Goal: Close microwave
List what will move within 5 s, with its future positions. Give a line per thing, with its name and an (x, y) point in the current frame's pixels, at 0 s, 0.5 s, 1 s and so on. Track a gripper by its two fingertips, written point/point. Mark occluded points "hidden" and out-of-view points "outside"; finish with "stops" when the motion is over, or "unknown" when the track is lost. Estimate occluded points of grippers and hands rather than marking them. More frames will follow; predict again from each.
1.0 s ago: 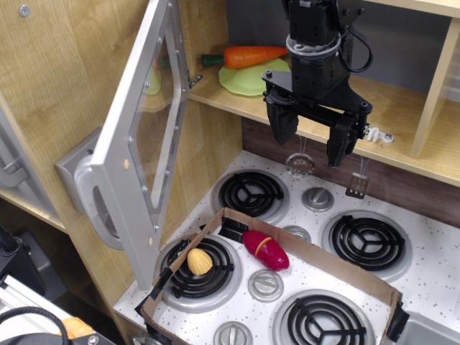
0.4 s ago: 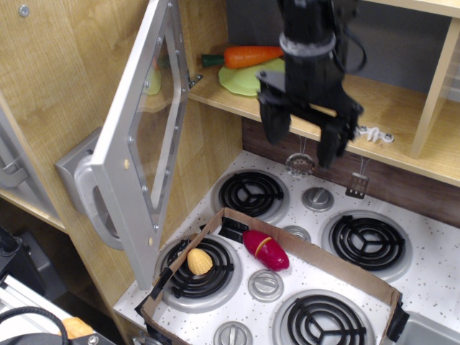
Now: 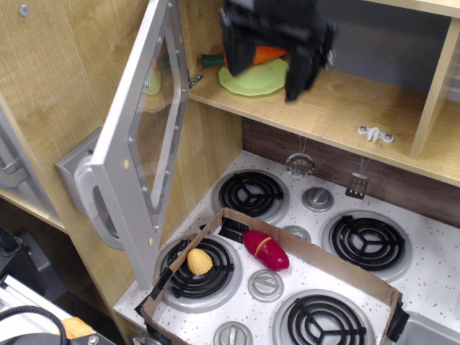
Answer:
gray microwave door: (146, 122) (146, 122) (146, 122) (150, 123) (170, 126) (249, 109) (291, 88) (304, 74) (308, 69) stops
black robot gripper: (236, 73)/(292, 99) (135, 71)/(190, 106) (34, 69)/(88, 112) (29, 90)/(73, 133) (76, 99)/(123, 136) (168, 89)/(213, 119) (245, 76)/(288, 101) (268, 60)/(310, 85) (279, 52)/(321, 77) stops

